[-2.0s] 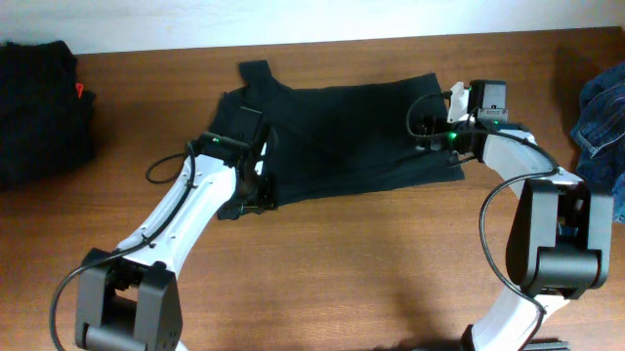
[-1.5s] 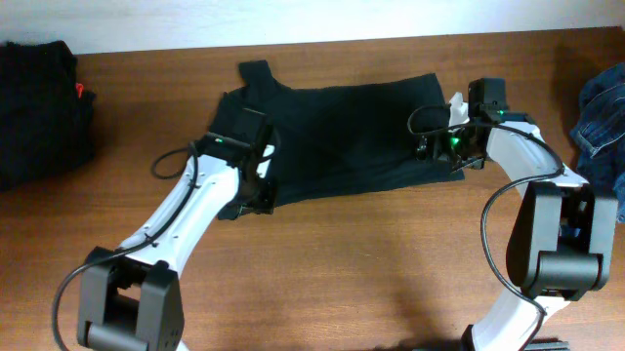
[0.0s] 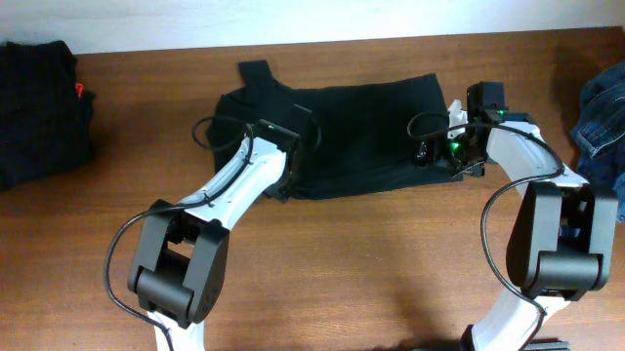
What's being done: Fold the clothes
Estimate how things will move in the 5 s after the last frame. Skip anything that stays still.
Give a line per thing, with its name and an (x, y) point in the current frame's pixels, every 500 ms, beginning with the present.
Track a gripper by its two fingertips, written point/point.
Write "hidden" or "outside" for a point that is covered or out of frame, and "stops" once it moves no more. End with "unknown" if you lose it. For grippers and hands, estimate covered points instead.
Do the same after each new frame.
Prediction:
robot's left gripper: (261, 186)/(262, 186) (255, 195)/(257, 196) (247, 213)/(252, 216) (248, 207)/(257, 213) (253, 209)/(253, 209) (256, 192)/(256, 192) (245, 156)/(254, 160) (247, 148)/(268, 156) (238, 144)/(259, 148) stops
robot's right gripper: (413, 159)/(451, 167) (413, 160)/(451, 167) (413, 160)/(451, 167) (413, 160)/(451, 167) (413, 160)/(451, 167) (413, 160)/(451, 167) (413, 160)/(451, 167) (414, 160)/(452, 167) (421, 158)/(451, 167) (417, 151)/(439, 164) (421, 156)/(438, 169)

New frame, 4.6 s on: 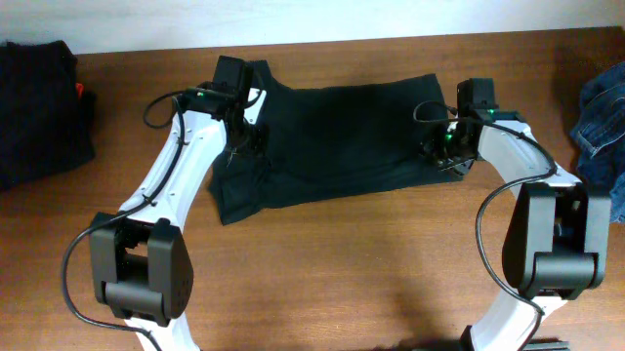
robot's left gripper: (240, 145)/(261, 148) (239, 145)/(261, 148) (239, 146)/(261, 150) (239, 146)/(261, 150) (239, 147)/(261, 150) (246, 163)/(260, 165) (258, 193)/(258, 193) (256, 211)/(256, 211) (246, 214)/(246, 214) stops
robot's right gripper: (419, 151)/(438, 163) (421, 161)/(437, 173) (426, 168)/(430, 171) (429, 155)/(429, 155) (427, 126)/(430, 129) (404, 133)/(441, 145) (409, 154)/(445, 160) (410, 153)/(446, 154) (416, 159)/(444, 158) (430, 163)/(431, 163) (432, 174)/(432, 174)

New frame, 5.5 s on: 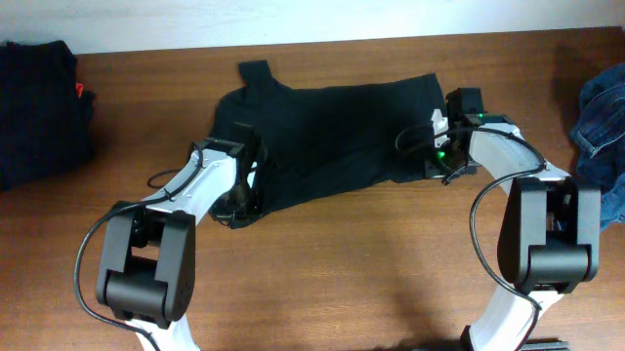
dark T-shirt: (330, 141) (330, 141) (330, 141) (330, 142) (327, 148) (321, 156) (317, 160) (317, 160) (317, 160) (320, 164) (320, 165)
robot's left gripper: (242, 219)/(242, 219) (245, 194)/(245, 194) (244, 202)/(244, 202) (242, 210)/(242, 210) (233, 230)/(233, 230) (209, 242)/(209, 242) (209, 242)/(209, 242) (209, 241)/(209, 241) (209, 241)/(209, 241) (209, 241)/(209, 241) (189, 172)/(222, 167)
robot's right gripper: (432, 170)/(432, 170) (432, 153)/(432, 153) (430, 163)/(430, 163) (431, 170)/(431, 170) (434, 184)/(434, 184) (438, 198)/(439, 198) (441, 182)/(441, 182) (430, 170)/(430, 170) (429, 183)/(429, 183) (433, 193)/(433, 193) (419, 149)/(454, 150)

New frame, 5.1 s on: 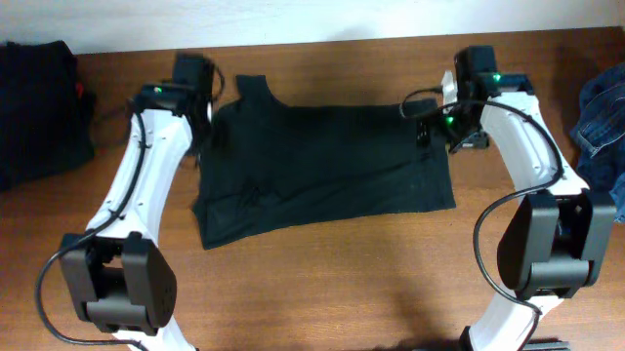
robot's left gripper: (185, 143)/(229, 137) (213, 75)/(254, 76) (222, 67)/(252, 68) (229, 83)/(257, 83) (230, 73)/(257, 75) (235, 84)/(256, 85) (236, 86)/(257, 87) (239, 85)/(255, 86) (245, 83)/(251, 83) (247, 72)/(247, 72) (244, 69)/(244, 69)
robot's right gripper: (418, 138)/(457, 139) (416, 102)/(455, 102) (409, 104)/(445, 104) (407, 100)/(442, 100) (406, 107)/(440, 107) (410, 108)/(440, 108) (410, 103)/(442, 102) (412, 105)/(436, 105) (419, 105)/(433, 105) (420, 105)/(432, 105) (425, 105)/(427, 105)

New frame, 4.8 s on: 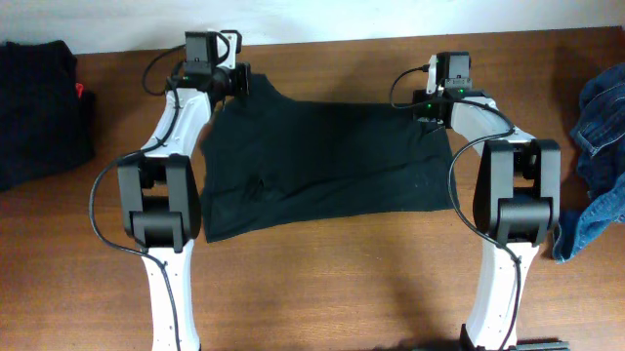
dark T-shirt: (322, 161) (323, 161) (324, 162) (325, 167) (326, 172) (327, 178) (327, 183) stops
robot's left gripper: (245, 73)/(245, 73) (245, 75)/(245, 75) (244, 89)/(244, 89) (235, 89)/(235, 89) (231, 113)/(231, 113) (227, 132)/(227, 132) (226, 147)/(226, 147) (229, 157)/(229, 157) (218, 169)/(236, 166) (218, 154)/(237, 151) (249, 141)/(253, 141)
robot's right gripper: (423, 105)/(429, 105) (426, 106)/(427, 106) (430, 103)/(430, 103) (434, 103)/(435, 103) (433, 122)/(434, 122) (433, 139)/(433, 139) (433, 145)/(433, 145) (432, 150)/(433, 150) (422, 153)/(443, 153) (419, 139)/(448, 140) (424, 129)/(441, 130)

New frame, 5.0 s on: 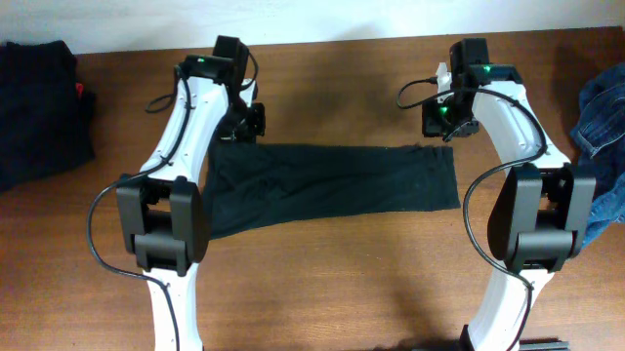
robot's left gripper: (249, 141)/(253, 141) (249, 150)/(250, 150) (249, 147)/(249, 147) (248, 147)/(249, 147) (243, 145)/(249, 145) (234, 140)/(243, 140) (233, 174)/(238, 174) (237, 186)/(242, 186) (234, 158)/(242, 157) (251, 150)/(267, 150) (251, 148)/(267, 148)
robot's right gripper: (424, 129)/(441, 130) (421, 141)/(435, 141) (424, 156)/(426, 156) (422, 185)/(437, 187) (420, 157)/(450, 158) (416, 149)/(450, 151) (415, 150)/(449, 152) (415, 149)/(449, 151) (415, 149)/(449, 151) (435, 163)/(475, 169) (423, 178)/(457, 180)

